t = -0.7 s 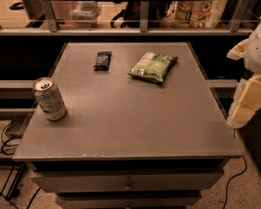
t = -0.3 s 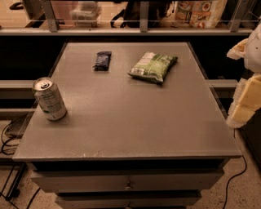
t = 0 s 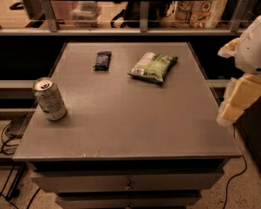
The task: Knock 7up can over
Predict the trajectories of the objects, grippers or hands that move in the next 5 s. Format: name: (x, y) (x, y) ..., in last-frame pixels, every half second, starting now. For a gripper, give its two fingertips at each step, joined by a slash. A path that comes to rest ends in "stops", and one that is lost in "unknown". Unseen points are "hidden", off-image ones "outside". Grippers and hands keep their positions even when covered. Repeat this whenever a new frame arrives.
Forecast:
robot gripper with yellow fingers: (222, 122)/(219, 53) (191, 122)/(190, 54) (176, 122)/(176, 53) (166, 121)/(164, 53) (146, 122)/(140, 57) (121, 123)/(113, 62) (108, 124)/(98, 64) (100, 125)/(90, 65) (88, 124)/(78, 67) (75, 123)/(65, 70) (61, 123)/(51, 75)

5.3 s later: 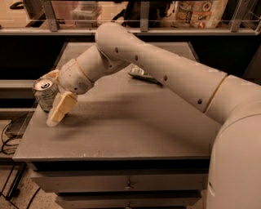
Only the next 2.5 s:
silver-green 7up can: (50, 99) (51, 96) (52, 93) (65, 86) (80, 82) (88, 83)
robot gripper with yellow fingers: (51, 124)/(42, 78) (50, 116)/(44, 78) (49, 108)/(46, 78) (63, 101)/(56, 75) (80, 96)/(71, 75) (89, 98)/(79, 76)

